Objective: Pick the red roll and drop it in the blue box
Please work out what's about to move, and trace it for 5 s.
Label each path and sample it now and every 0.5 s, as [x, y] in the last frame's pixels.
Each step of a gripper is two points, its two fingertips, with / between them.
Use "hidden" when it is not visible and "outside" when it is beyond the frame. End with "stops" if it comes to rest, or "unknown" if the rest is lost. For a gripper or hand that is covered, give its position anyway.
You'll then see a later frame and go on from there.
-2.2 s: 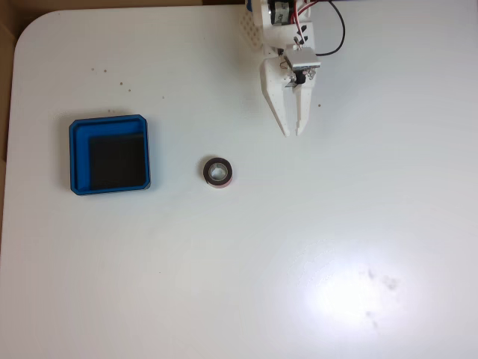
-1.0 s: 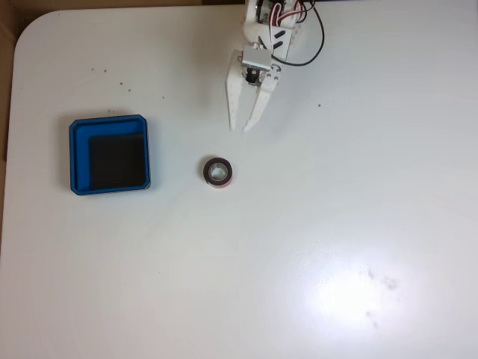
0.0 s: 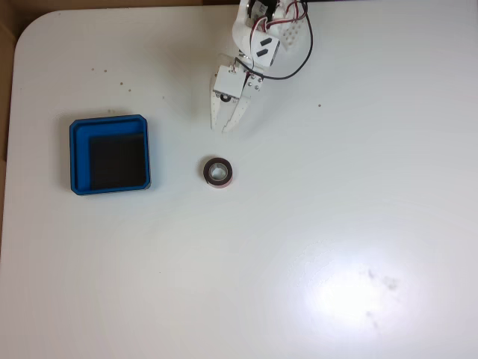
red tape roll: [217, 172] [217, 172] [217, 172] [217, 172] [217, 172] [219, 170] [220, 169] [217, 167] [183, 155] [146, 154] [110, 157]
gripper: [213, 131]/[213, 131] [205, 153]/[205, 153] [204, 168]/[204, 168] [203, 176]/[206, 179] [201, 173]/[205, 178] [202, 173]/[208, 179] [203, 172]/[209, 178] [202, 171]/[203, 171] [166, 159]/[166, 159] [115, 141]/[116, 142] [89, 148]/[89, 149]

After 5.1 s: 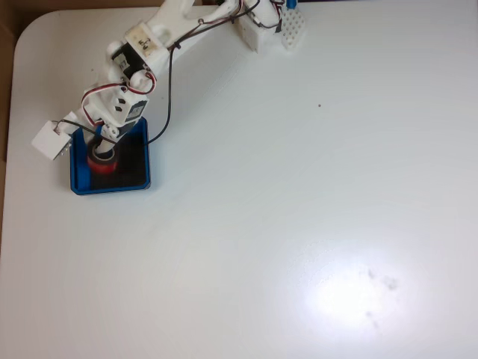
gripper: [87, 149]/[87, 150] [89, 149]/[89, 150] [83, 141]/[85, 152] [133, 105]/[137, 115] [151, 96]/[157, 105] [171, 104]/[179, 111] [193, 119]/[203, 125] [254, 140]/[268, 141] [285, 138]/[300, 136] [285, 135]/[289, 135] [285, 135]/[286, 135]

